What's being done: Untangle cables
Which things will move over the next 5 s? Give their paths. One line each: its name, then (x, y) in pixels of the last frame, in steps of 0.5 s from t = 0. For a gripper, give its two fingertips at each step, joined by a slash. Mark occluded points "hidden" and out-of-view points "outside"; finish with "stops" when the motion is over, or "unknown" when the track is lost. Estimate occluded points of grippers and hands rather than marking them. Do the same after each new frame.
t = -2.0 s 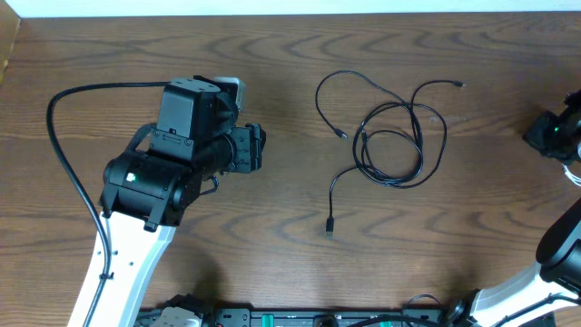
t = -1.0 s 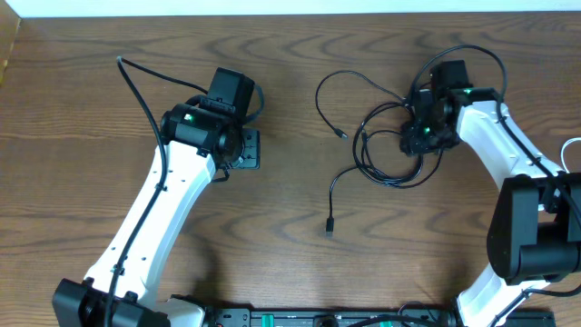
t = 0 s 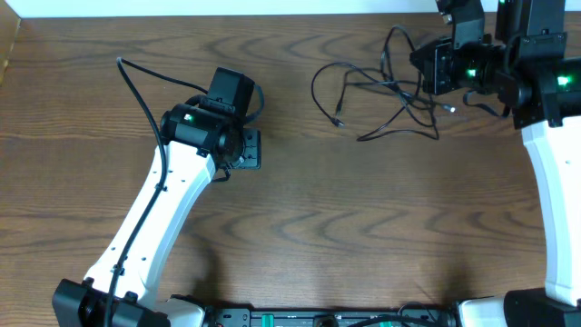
long black cable: (398, 102) (392, 116) (386, 130) (386, 133) (385, 132) (380, 132) (359, 124) (317, 115) (289, 120) (272, 130) (250, 145)
short black cable: (377, 93) (379, 97) (381, 101) (382, 102) (382, 102) (383, 101) (390, 100) (414, 109) (427, 136) (404, 163) (381, 182)
robot's left gripper: (222, 153)/(252, 154) (222, 152)/(252, 154) (249, 133)/(280, 134) (316, 114)/(345, 121) (350, 129)/(375, 139) (358, 132)/(381, 149) (293, 114)/(295, 114) (149, 99)/(151, 98) (96, 110)/(97, 108) (119, 101)/(120, 100) (61, 122)/(63, 121)
robot's right gripper: (413, 57)/(413, 57) (400, 66)/(400, 66) (401, 87)/(401, 87) (408, 88)/(408, 88) (404, 90)/(404, 90) (404, 89)/(404, 89) (440, 89)/(440, 89) (543, 103)/(543, 103) outside (550, 95)/(550, 95) outside

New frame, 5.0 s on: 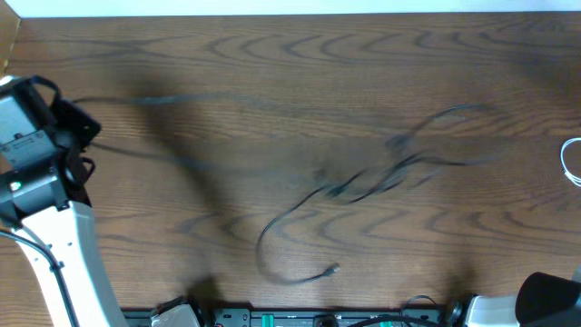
long black cable: (250, 145) (226, 170) (216, 180) (216, 180) (216, 180) (224, 175) (236, 169) (249, 162) (249, 162) (258, 150) (289, 112)
short black cable: (381, 182) (296, 196) (261, 202) (261, 202) (261, 202) (271, 202) (291, 195) (313, 186) (313, 186) (335, 170) (436, 115)
robot's left gripper: (61, 122)/(63, 121) (146, 109)/(147, 108) (145, 141)/(147, 140) (145, 145)/(146, 145) (145, 147)/(147, 146) (145, 147)/(146, 146) (133, 137)/(134, 136) (132, 136)/(134, 135) (133, 137)/(135, 136) (132, 137)/(134, 136) (126, 138)/(128, 137)
robot's right gripper: outside (497, 84)/(511, 88) (360, 127)/(380, 118) (294, 144)/(315, 132) (292, 154)/(309, 147) (318, 152)/(318, 152) (483, 111)/(483, 111) (387, 142)/(400, 146) (369, 154)/(380, 164) (389, 141)/(389, 141) (560, 62)/(560, 62)

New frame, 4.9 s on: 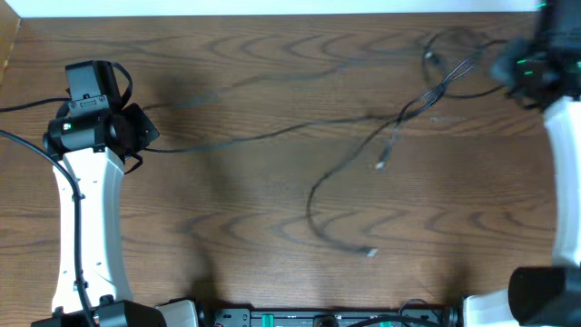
long black cable: (295, 103) (265, 147) (256, 145) (257, 155) (268, 169) (311, 165) (339, 161) (348, 162) (356, 163) stops
short black cable: (422, 114) (490, 123) (493, 132) (514, 138) (531, 127) (506, 108) (494, 123) (490, 126) (486, 129) stops
robot's left gripper: (131, 137)/(132, 136) (85, 155)/(87, 154) (89, 147)/(90, 146) (38, 163)/(38, 161) (92, 116)/(92, 115) (273, 104)/(274, 104) (382, 118)/(386, 121) (393, 146)/(402, 154) (399, 154)/(413, 168) (400, 157)/(413, 172) (410, 172)/(422, 188)
robot's right gripper: (526, 67)/(526, 67) outside outside outside outside (552, 58)/(552, 58) (537, 77)/(537, 77) (534, 84)/(534, 84) (533, 88)/(533, 88) stops

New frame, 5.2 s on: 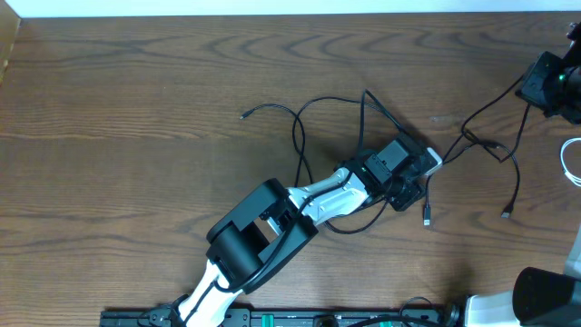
long black cable: (356, 163) (355, 163) (354, 162) (354, 162) (356, 164) (361, 169) (365, 174) (330, 149) (273, 121) (229, 111) (224, 122)
short black cable: (488, 134) (488, 134) (488, 134) (487, 134) (486, 135) (485, 136) (484, 137) (475, 133) (468, 125) (489, 144) (481, 156)
robot's left gripper: (412, 179)/(424, 195) (398, 174)/(411, 189) (399, 171)/(411, 185) (392, 169)/(405, 184) (398, 182)/(411, 198) (402, 197)/(411, 208) (410, 204)/(415, 212) (368, 184)/(369, 185) (256, 101)/(258, 101) (188, 90)/(189, 90) (256, 101)/(257, 100)
robot's right gripper: (531, 90)/(531, 90) (531, 91)/(531, 91) (531, 90)/(531, 90) (531, 91)/(531, 91) (531, 90)/(531, 90) (531, 90)/(531, 90) (530, 91)/(530, 91) (530, 91)/(530, 91) (549, 99)/(549, 99) outside (515, 81)/(515, 81)

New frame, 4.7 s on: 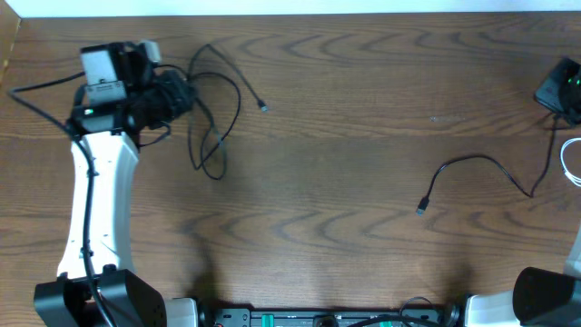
long black cable: (211, 111) (236, 132) (226, 140) (209, 145) stops
short black cable: (508, 165) (457, 147) (421, 158) (389, 177) (389, 178) (391, 178) (398, 182) (403, 184) (406, 183) (410, 132) hidden
robot's left gripper: (200, 90)/(201, 90) (254, 115)/(256, 115) (225, 119)/(226, 118) (221, 122)/(222, 122) stops
robot's right gripper: (559, 96)/(559, 96) (500, 102)/(500, 102) (439, 153)/(439, 153) (387, 177)/(387, 177) (383, 181)/(384, 181) (386, 179)/(389, 180) (398, 180)/(401, 181) (389, 191)/(393, 193) (392, 190)/(392, 190) (410, 143)/(410, 143) (577, 98)/(577, 98)

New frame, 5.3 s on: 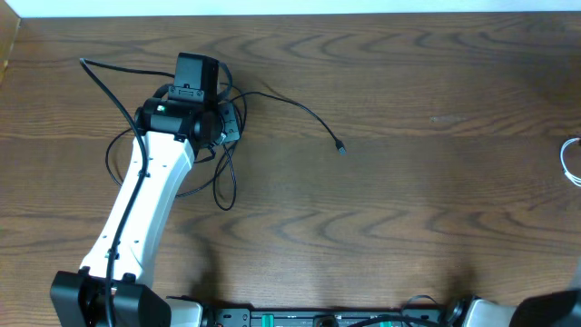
long black cable: (209, 145) (209, 145) (223, 139) (268, 136) (271, 156) (271, 156) (271, 156) (271, 156) (276, 153) (298, 147) (329, 147)
short black cable: hidden (576, 165) (549, 144) stops
robot's left gripper: (220, 127)/(222, 127) (223, 126)/(225, 126) (268, 107)/(270, 107) (362, 93)/(363, 93) (215, 100)/(227, 97) (109, 145)/(128, 128) (96, 161)/(117, 140) (110, 151)/(133, 136) (138, 150)/(146, 145) (213, 134)/(214, 133) (295, 175)/(296, 175)
robot's right gripper: outside outside (560, 115)/outside (495, 104)/(524, 117) (419, 112)/(450, 116) (343, 134)/(377, 134) (317, 146)/(347, 150) (311, 155)/(341, 159) (312, 156)/(342, 160) (330, 148)/(359, 154) (336, 135)/(363, 143)

